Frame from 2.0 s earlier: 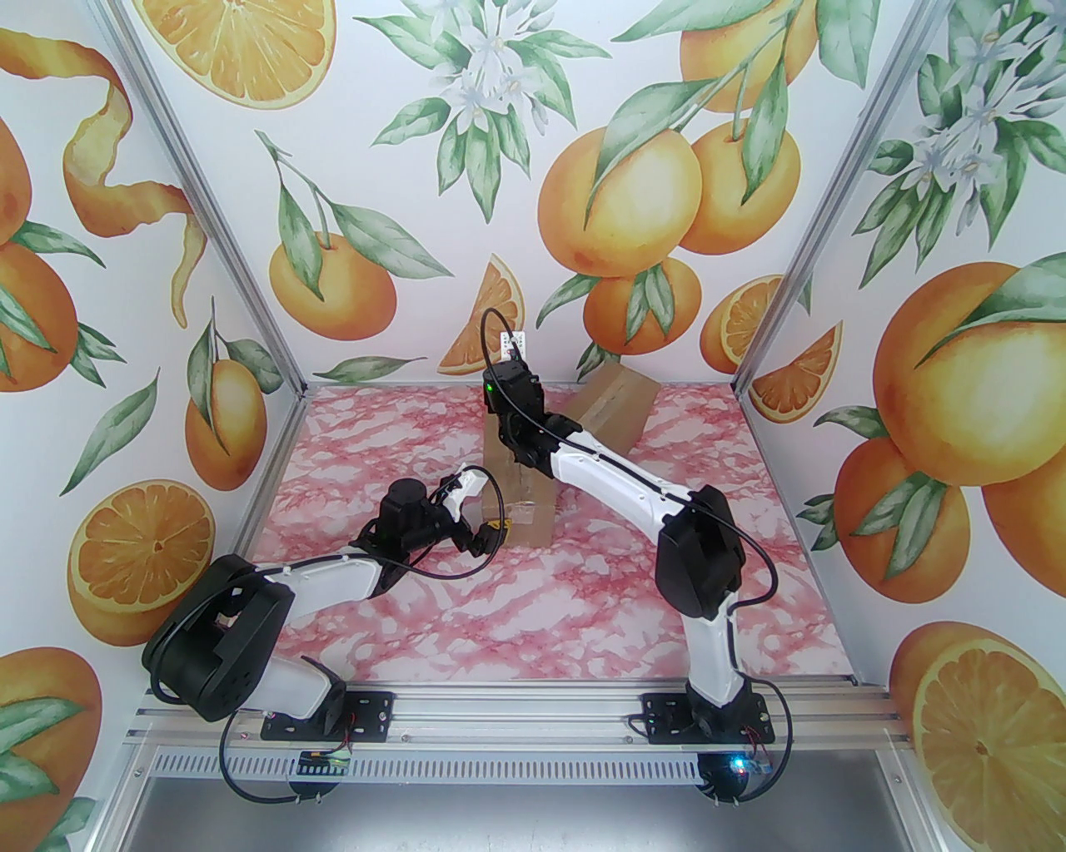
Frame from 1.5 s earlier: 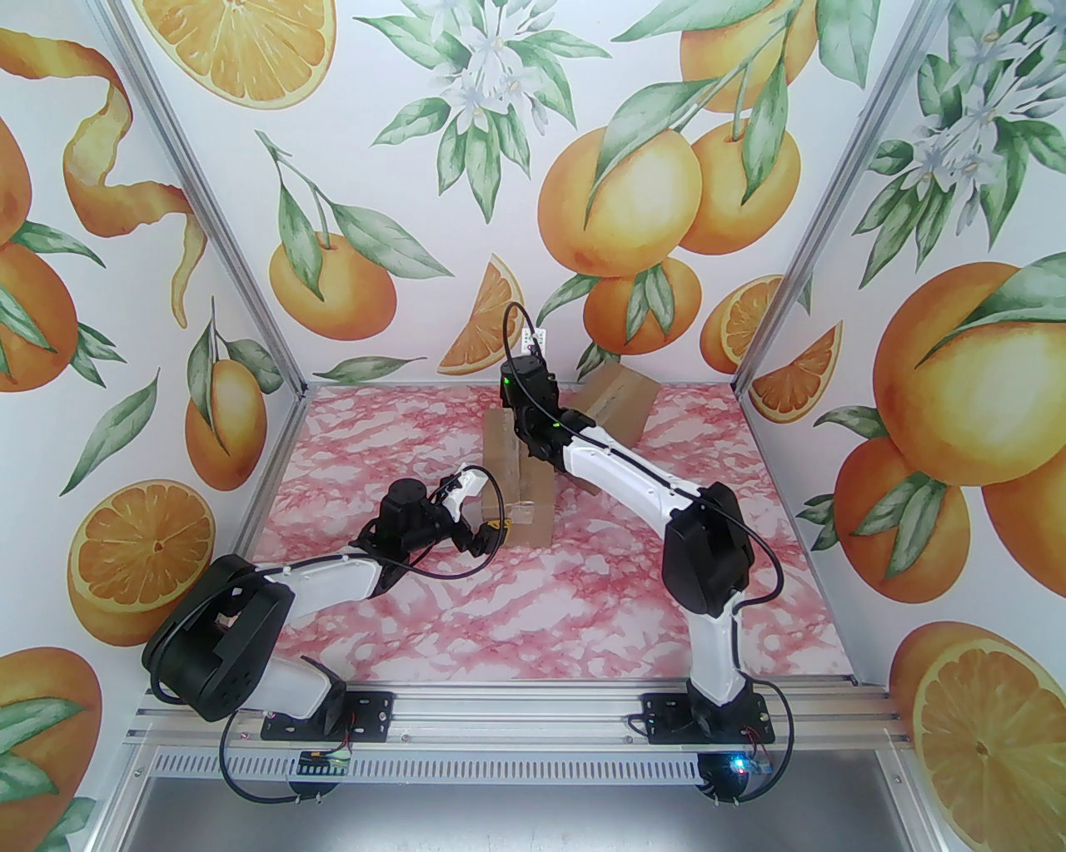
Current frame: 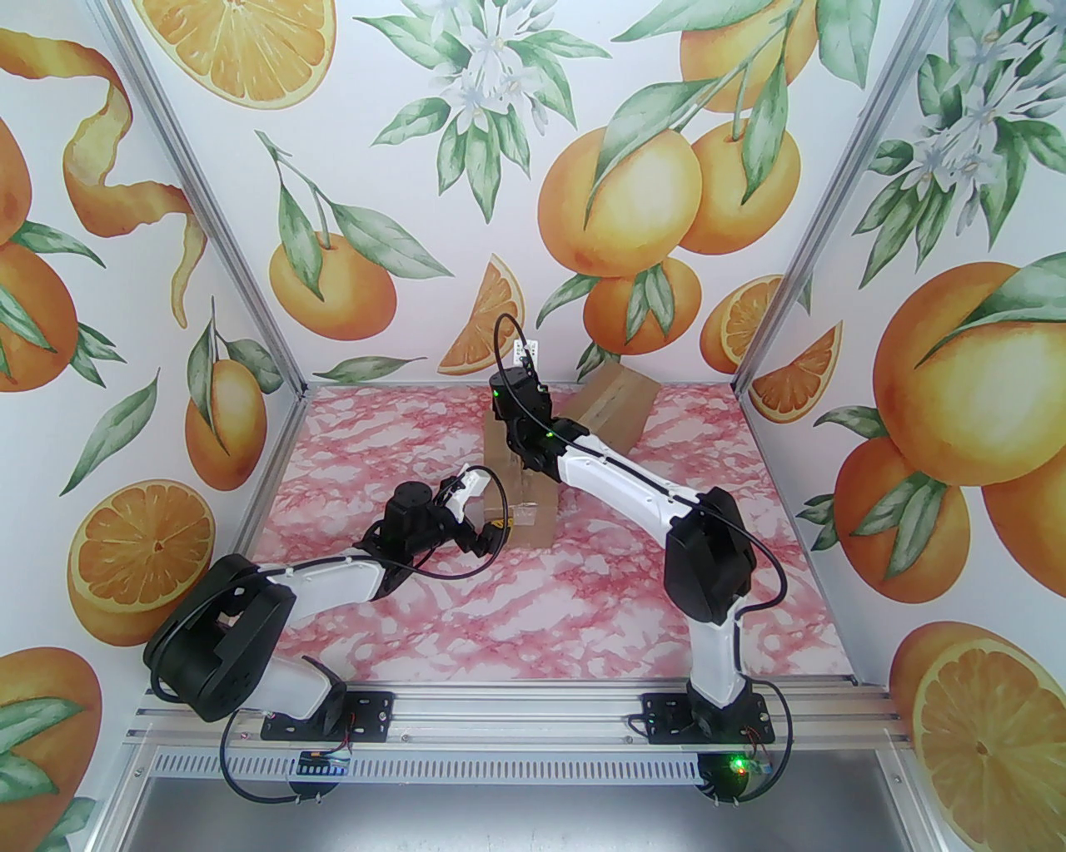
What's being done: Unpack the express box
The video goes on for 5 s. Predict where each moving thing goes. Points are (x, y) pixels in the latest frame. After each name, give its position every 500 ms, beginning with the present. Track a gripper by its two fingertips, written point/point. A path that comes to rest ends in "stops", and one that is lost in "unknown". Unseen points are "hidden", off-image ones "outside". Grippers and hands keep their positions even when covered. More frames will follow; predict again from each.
left gripper: (510, 524)/(503, 519) (513, 524)/(497, 490) (516, 524)/(491, 461) (525, 538)/(513, 484) (525, 526)/(516, 488) (528, 527)/(518, 494) (527, 525)/(517, 494) (522, 521)/(511, 493) (518, 516)/(506, 492) stops
right gripper: (503, 414)/(511, 411) (501, 415)/(509, 412) (498, 416)/(506, 413) (496, 418)/(505, 414) (495, 419)/(503, 416) (500, 424)/(508, 421) (499, 430)/(507, 426) (496, 438)/(504, 434) (496, 444)/(504, 441) (500, 447)/(508, 444) (504, 451)/(512, 447)

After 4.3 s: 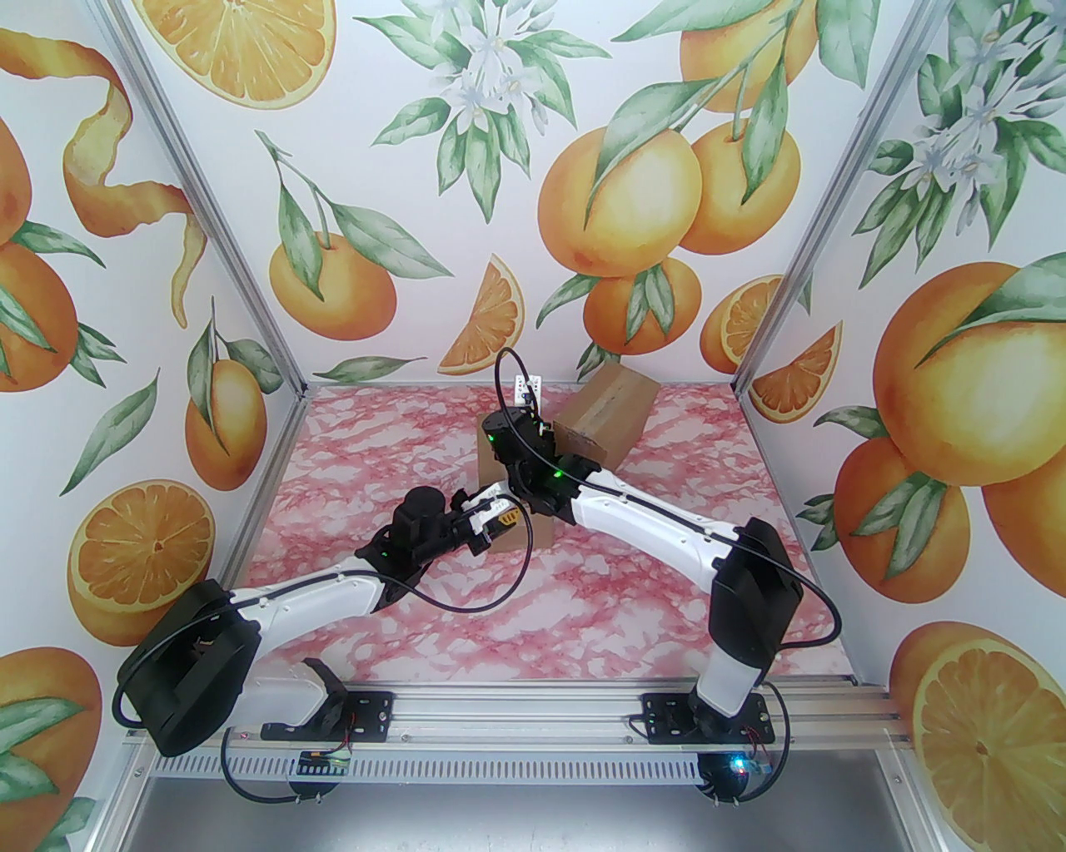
left gripper: (518, 514)/(506, 491) (517, 509)/(505, 489) (515, 504)/(504, 487) (513, 498)/(502, 482) (508, 463)/(497, 451) (507, 407)/(500, 400) (509, 413)/(503, 406) (511, 420)/(506, 412) (513, 423)/(508, 415) (516, 425)/(511, 417) (505, 415)/(501, 408)
right gripper: (498, 446)/(506, 443) (502, 449)/(511, 446) (506, 453)/(515, 450) (515, 448)/(524, 445) (524, 438)/(532, 435) (519, 439)/(527, 436) (515, 440)/(523, 437) (511, 441)/(519, 438) (508, 445)/(516, 442) stops

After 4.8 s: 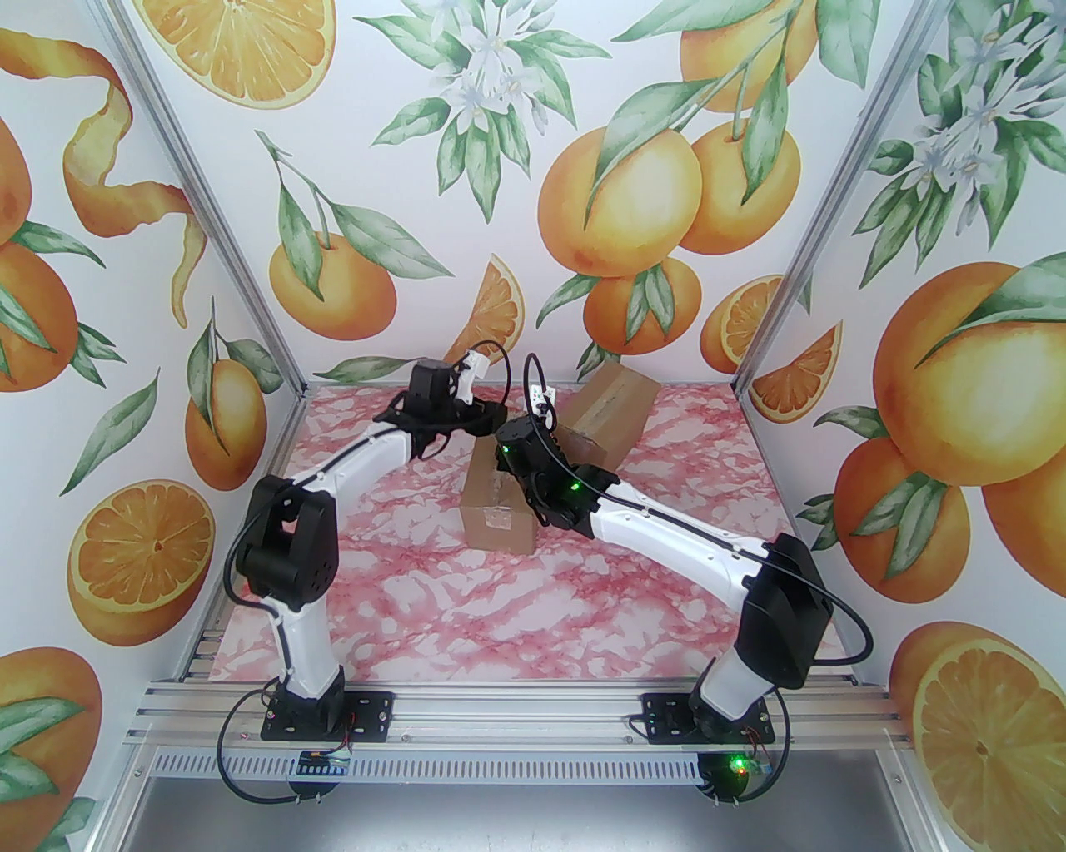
taped cardboard box: (503, 481) (503, 481) (503, 481) (502, 482) (501, 484) (502, 485) (502, 487) (491, 495) (476, 507) (471, 513) (469, 511)
left gripper: (510, 416)/(505, 409) (498, 413)/(494, 405) (492, 413)/(489, 404) (492, 415)/(489, 407) (495, 417)/(492, 409) (511, 409)/(507, 401) (523, 408)/(518, 399) (499, 424)/(494, 415) (461, 429)/(458, 421) (448, 419)/(445, 411) (464, 425)/(460, 416)
right gripper: (506, 451)/(515, 448) (507, 450)/(516, 447) (507, 448)/(516, 445) (506, 448)/(515, 444) (507, 448)/(516, 444) (511, 445)/(519, 442) (530, 441)/(538, 437) (532, 436)/(541, 432) (505, 434)/(513, 429) (523, 436)/(531, 431) (522, 528)/(529, 521)

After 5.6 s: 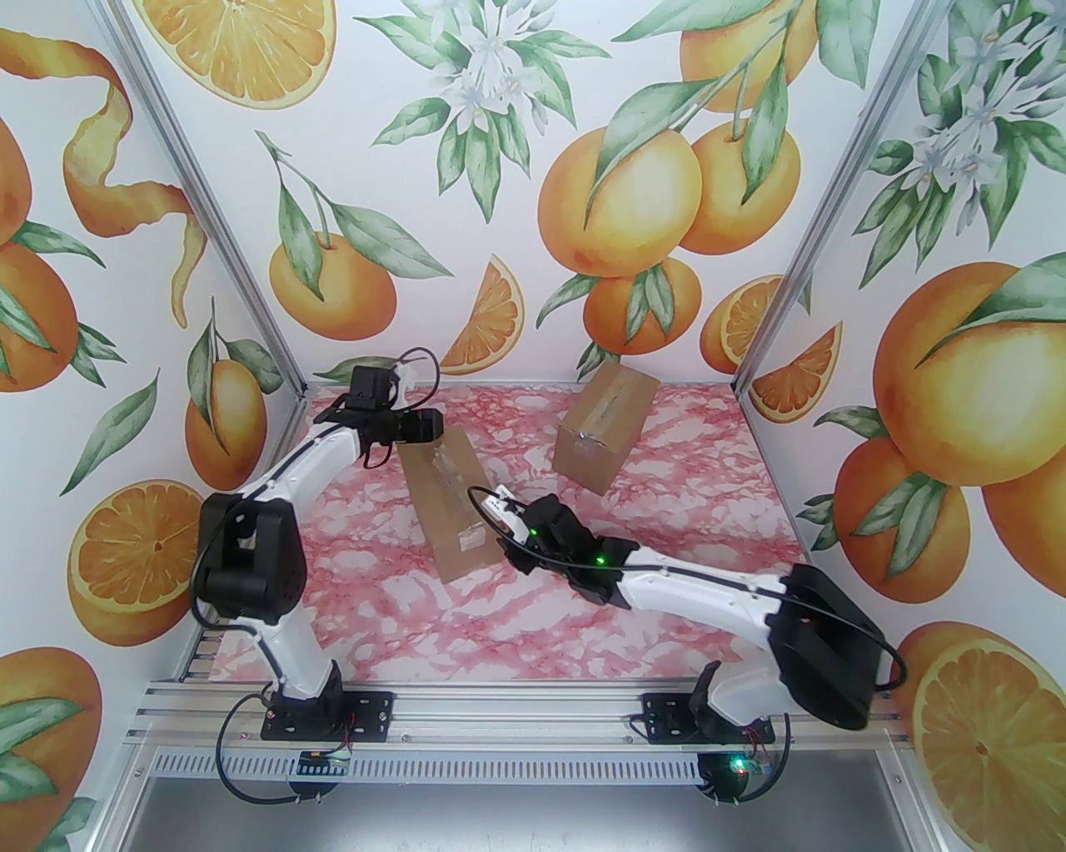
pink utility knife: hidden hidden (520, 423) (501, 429) (482, 436) (483, 436) (486, 436) (488, 436) (492, 437) (496, 438) (504, 438)
left gripper: (446, 428)/(443, 419) (425, 444)/(421, 436) (435, 411)/(431, 403) (447, 425)/(443, 417) (459, 440)/(454, 431) (463, 444)/(458, 436) stops
right gripper: (498, 541)/(505, 532) (501, 488)/(508, 481) (503, 429)/(510, 423) (482, 438)/(488, 430) (461, 446)/(467, 438) (463, 444)/(470, 434) (466, 443)/(473, 433) (466, 443)/(473, 433) (470, 444)/(477, 434) (474, 445)/(481, 435) (483, 446)/(490, 436)

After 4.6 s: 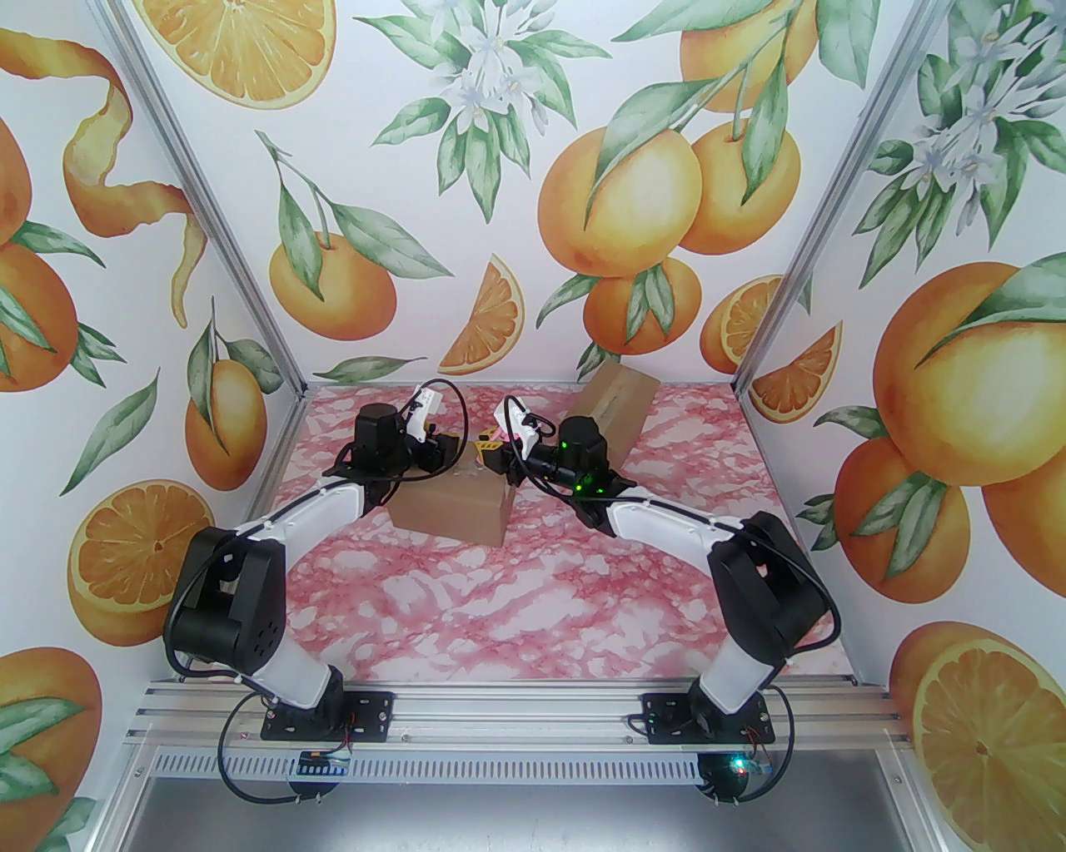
taped cardboard box: (451, 489) (458, 491) (465, 493) (468, 494) (473, 493) (481, 490) (488, 488) (493, 488) (498, 486) stops
pink utility knife: (496, 438) (506, 438) (516, 438) (518, 438) (525, 438) (534, 435) (543, 432) (549, 431) (558, 432) (567, 433) (575, 433)
left gripper: (463, 448)/(458, 439) (463, 448)/(458, 439) (463, 448)/(458, 439) (463, 449)/(458, 441) (466, 444)/(461, 436) (473, 440)/(467, 432) (479, 436)/(472, 428) (481, 434)/(475, 426) stops
right gripper: (475, 446)/(481, 436) (486, 446)/(492, 436) (496, 446)/(503, 436) (498, 446)/(505, 436) (503, 446)/(510, 436) (513, 444)/(519, 433) (522, 442)/(529, 430) (528, 440)/(535, 429) (538, 440)/(544, 430) (549, 440)/(556, 430) (558, 440)/(564, 430)

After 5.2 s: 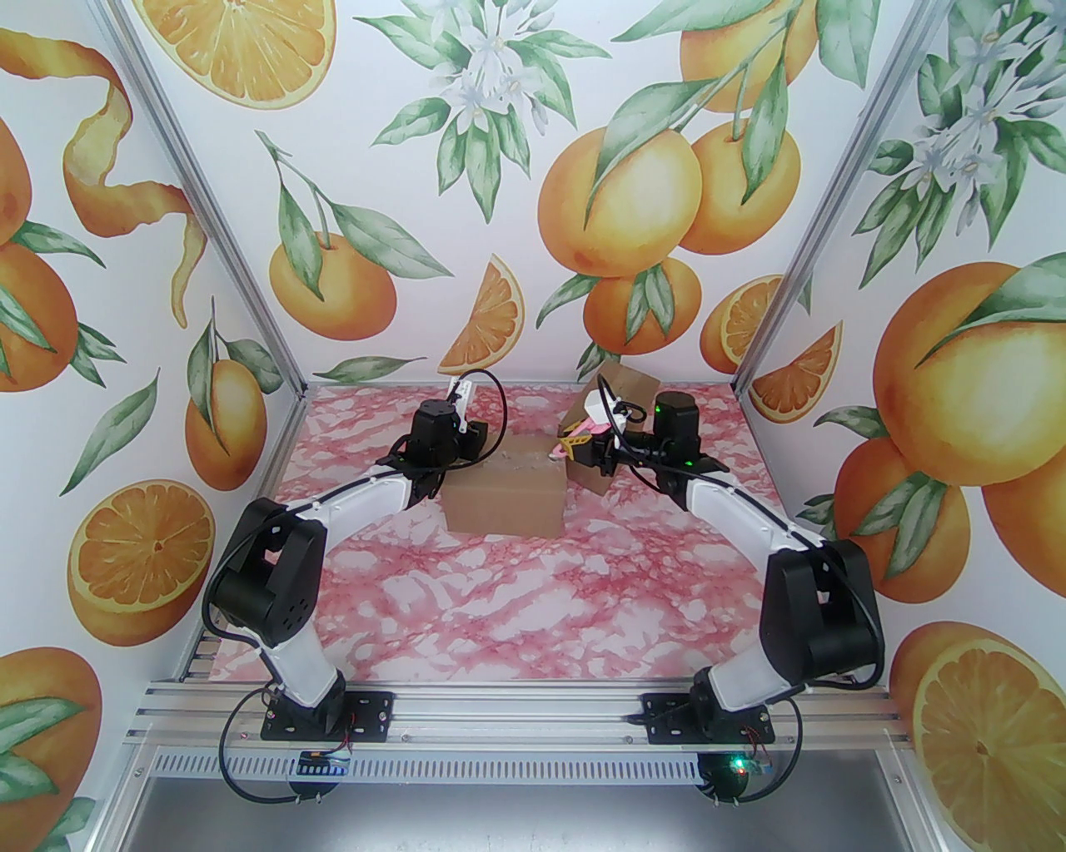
taped cardboard box: (503, 484) (506, 484) (508, 484) (511, 485) (513, 486) (509, 488) (504, 497) (508, 514) (503, 521) (488, 523) (485, 524)
pink utility knife: (578, 434) (588, 437) (592, 439) (596, 441) (603, 443) (616, 438) (626, 435) (620, 455) (608, 472) (607, 484) (606, 484)
left gripper: (490, 433)/(483, 424) (491, 433)/(484, 424) (493, 433)/(487, 424) (496, 433)/(489, 424) (498, 433)/(491, 424) (495, 436)/(489, 428) (491, 445)/(481, 435) (490, 454)/(473, 440) (507, 464)/(487, 425) (529, 516)/(523, 449) (531, 554)/(536, 482)
right gripper: (560, 441)/(566, 431) (574, 445)/(579, 435) (579, 447)/(584, 437) (583, 449)/(588, 439) (590, 452)/(595, 442) (603, 446)/(609, 437) (610, 443)/(617, 434) (604, 464)/(612, 454) (590, 481)/(599, 471) (585, 492)/(594, 482) (586, 491)/(596, 481)

